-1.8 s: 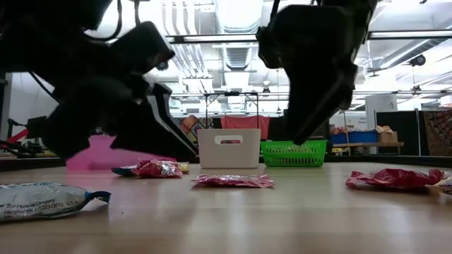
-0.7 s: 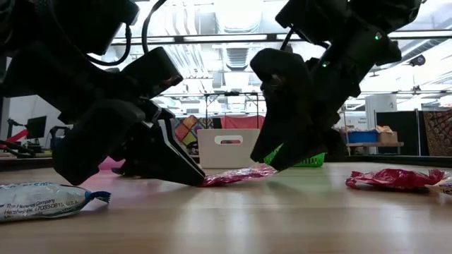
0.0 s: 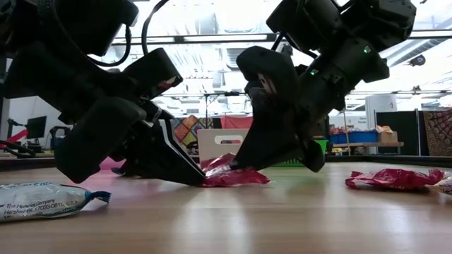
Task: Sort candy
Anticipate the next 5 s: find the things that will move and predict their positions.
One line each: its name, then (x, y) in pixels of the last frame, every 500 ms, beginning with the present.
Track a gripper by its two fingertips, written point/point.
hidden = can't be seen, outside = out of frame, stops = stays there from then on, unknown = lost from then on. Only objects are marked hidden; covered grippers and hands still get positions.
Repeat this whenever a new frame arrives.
red candy packet: (232, 172) (235, 153) (254, 126) (276, 104) (281, 126) (284, 139) (285, 142) stops
robot's left gripper: (194, 187)/(193, 191) (187, 174)/(185, 178) (166, 129)/(165, 132) (163, 80)/(161, 80) (161, 78)/(160, 78) (157, 82)/(156, 82) (67, 92)/(60, 87) outside outside outside outside
robot's right gripper: (235, 168)/(237, 171) (237, 152)/(237, 153) (260, 104)/(260, 104) (282, 107)/(283, 107) (284, 131)/(286, 132) (280, 122)/(286, 124) (270, 79)/(274, 85) (270, 61)/(273, 68) stops

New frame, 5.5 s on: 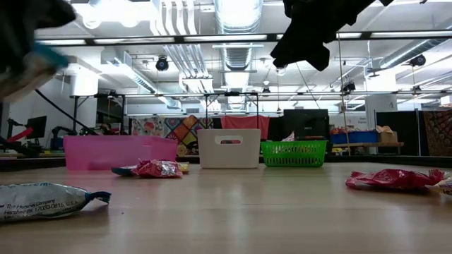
blue and white candy bar: (27, 75) (85, 88) (143, 102) (141, 123) (140, 139) hidden hidden hidden hidden hidden hidden
robot's left gripper: (25, 74)/(17, 73) (131, 43)/(130, 43) (146, 98)/(146, 99) (146, 135)/(146, 136) (153, 139)/(152, 141) (154, 138)/(152, 142) (150, 128)/(148, 135) (171, 80)/(169, 75) (156, 82)/(148, 75) (122, 147)/(111, 151) (125, 168)/(117, 179)
robot's right gripper: (272, 57)/(274, 63) (273, 56)/(275, 62) (272, 56)/(274, 62) (272, 56)/(274, 62) (271, 54)/(272, 60) (270, 54)/(272, 60) (270, 53)/(273, 60) (293, 42)/(294, 53) (374, 119)/(376, 124) (377, 113)/(378, 118) (368, 115)/(369, 119)

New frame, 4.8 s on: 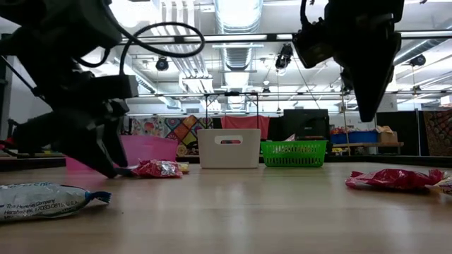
blue and white candy bar: (129, 171) (133, 170) (134, 158) (124, 175) (124, 175) (125, 174) (131, 172) (112, 174) stops
red and silver candy packet: (157, 169) (161, 169) (167, 169) stops
yellow candy packet: (178, 168) (183, 168) (192, 168) stops
robot's left gripper: (122, 165)/(113, 174) (127, 168)/(123, 175) (118, 156)/(118, 156) (128, 103)/(128, 103) (118, 148)/(116, 149) (122, 172)/(110, 185) (118, 182)/(117, 183) (132, 122)/(131, 122) (110, 85)/(109, 85) (116, 146)/(97, 151) (116, 182)/(104, 189)
robot's right gripper: (369, 115)/(369, 119) (352, 118)/(353, 121) (253, 87)/(254, 93) (211, 52)/(211, 59) (195, 69)/(197, 74) (199, 75)/(199, 80) (199, 75)/(199, 79) (199, 67)/(199, 72) (207, 63)/(206, 68) stops

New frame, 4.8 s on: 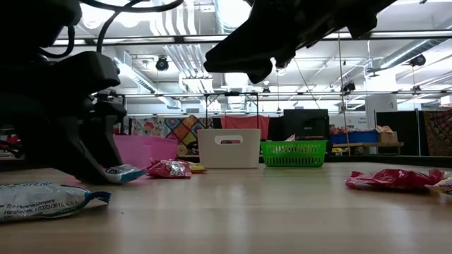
blue and white candy bar: (110, 174) (116, 171) (133, 88) (125, 115) (119, 136) hidden hidden hidden hidden hidden hidden
red candy packet: (394, 179) (394, 179) (394, 179) (394, 179) (394, 179) (394, 179) (394, 179) (393, 179) (393, 179) (335, 175) (292, 171)
robot's left gripper: (119, 175)/(102, 185) (114, 177)/(113, 178) (135, 93)/(135, 93) (126, 109)/(127, 109) (121, 126)/(125, 127) (126, 116)/(134, 116) (154, 71)/(156, 66) (140, 68)/(139, 63) (144, 74)/(145, 72) (145, 69)/(148, 67) (143, 73)/(144, 71)
robot's right gripper: (208, 59)/(207, 66) (208, 59)/(207, 66) (210, 62)/(208, 68) (209, 61)/(208, 68) (208, 61)/(207, 68) (208, 61)/(207, 69) (266, 101)/(269, 108) (373, 111)/(376, 117) (396, 160)/(400, 164) (292, 137)/(297, 140) (298, 125)/(294, 128)

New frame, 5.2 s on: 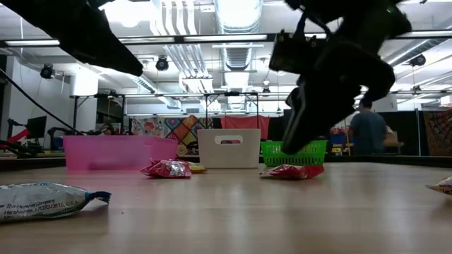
red candy packet: (292, 171) (292, 171) (292, 171) (290, 171) (287, 161) (286, 143) (283, 131) (280, 134) (277, 142) stops
robot's left gripper: (140, 72)/(141, 69) (141, 69)/(143, 66) (143, 67)/(145, 64) (143, 68)/(145, 64) (143, 68)/(144, 64) (143, 68)/(144, 65) (143, 67)/(145, 64) (142, 69)/(143, 65) (148, 98)/(148, 97) (161, 101)/(161, 100) (159, 103)/(161, 102)
robot's right gripper: (292, 149)/(288, 150) (283, 152)/(281, 151) (288, 158)/(287, 155) (299, 190)/(297, 183) (292, 183)/(292, 182) (267, 106)/(268, 107) (277, 123)/(279, 123) (268, 113)/(277, 117) (264, 73)/(269, 84) (261, 57)/(264, 70) (262, 91)/(266, 101)

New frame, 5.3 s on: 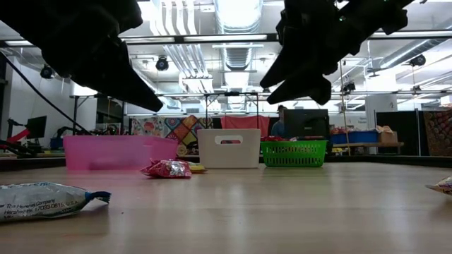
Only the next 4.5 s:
yellow and purple candy packet: hidden hidden hidden hidden hidden hidden (314, 169) (313, 168) (311, 168) (258, 98)
robot's left gripper: (157, 106)/(159, 106) (156, 108)/(157, 108) (156, 108)/(156, 109) (156, 108)/(156, 109) (156, 108)/(156, 110) (150, 112)/(148, 116) (144, 108)/(142, 112) (145, 107)/(143, 110) (145, 108)/(143, 110) (120, 71)/(114, 70)
robot's right gripper: (262, 87)/(268, 101) (285, 97)/(291, 115) (421, 111)/(412, 120) outside outside (391, 135)/(391, 135) (295, 82)/(295, 82) (311, 134)/(307, 136) (313, 186)/(309, 182) (253, 104)/(253, 104)

